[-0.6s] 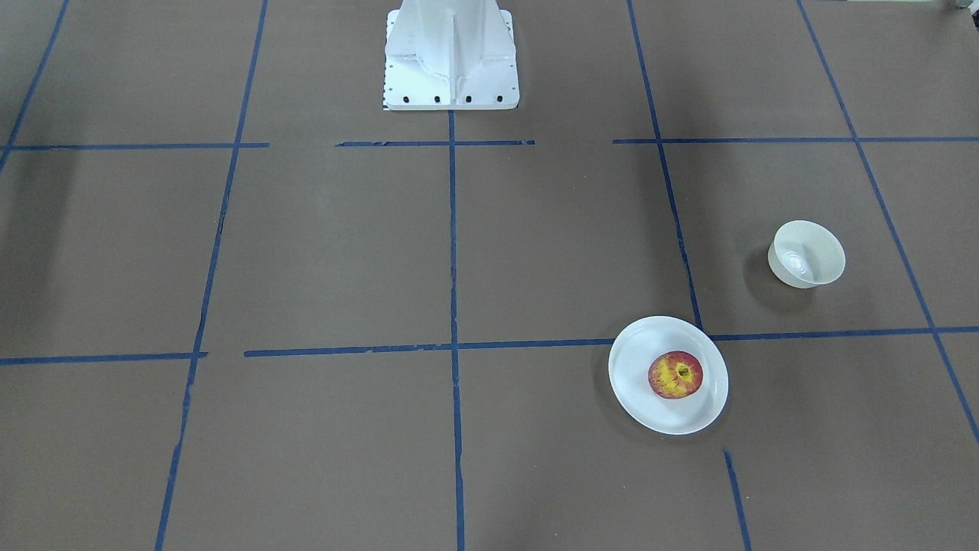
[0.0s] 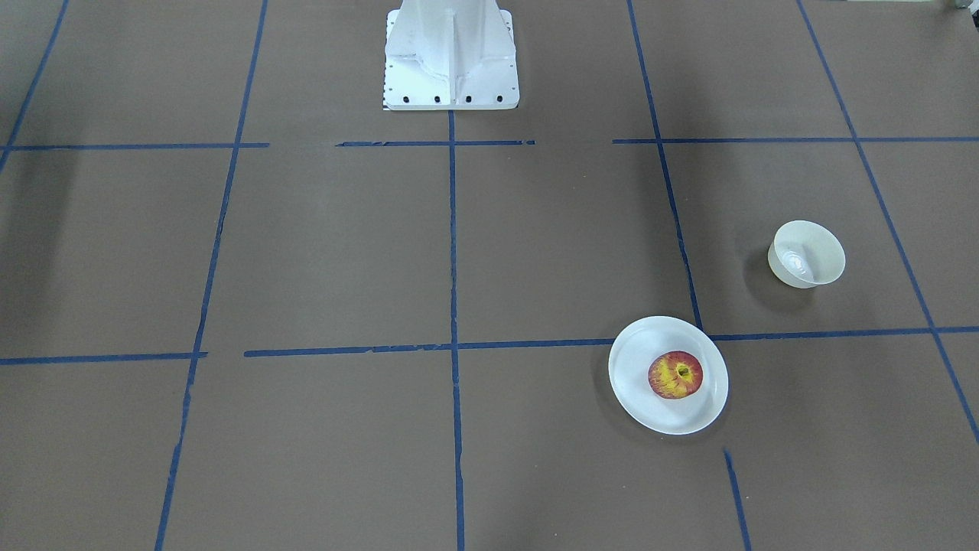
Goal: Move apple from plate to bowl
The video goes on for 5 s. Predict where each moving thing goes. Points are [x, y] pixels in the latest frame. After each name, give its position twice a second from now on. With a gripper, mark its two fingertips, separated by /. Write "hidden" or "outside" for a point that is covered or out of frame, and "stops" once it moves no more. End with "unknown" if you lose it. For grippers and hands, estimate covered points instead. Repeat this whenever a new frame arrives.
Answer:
red and yellow apple: [675, 375] [675, 375] [675, 375] [675, 375] [675, 375] [675, 375] [675, 375] [675, 375] [696, 375] [721, 375] [748, 359]
robot's left gripper: outside outside [922, 218]/[860, 212] [781, 262]/[724, 264] [720, 335]/[665, 342] [710, 368]/[656, 377] [715, 373]/[661, 382] [706, 373]/[654, 381] [691, 365]/[640, 371] [699, 375]/[662, 381] [763, 344]/[724, 350]

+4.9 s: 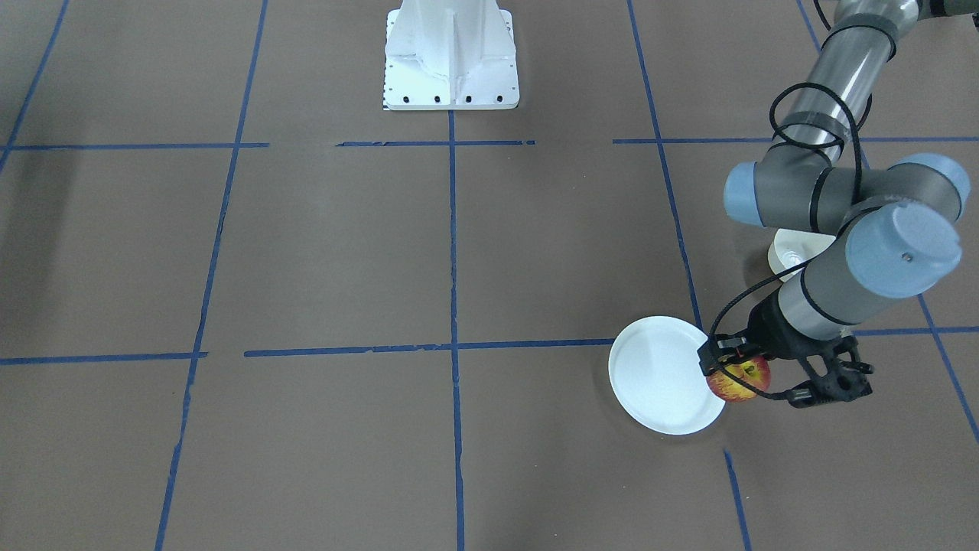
red and yellow apple: [739, 375] [772, 319] [804, 263] [818, 234] [808, 242] stops
robot's left gripper: [744, 364]/[706, 369] [819, 267]/[781, 269] [845, 231]/[810, 233] [822, 229]/[789, 231] [827, 227]/[779, 227] [851, 226]/[798, 218] [965, 195]/[909, 180] outside outside outside outside

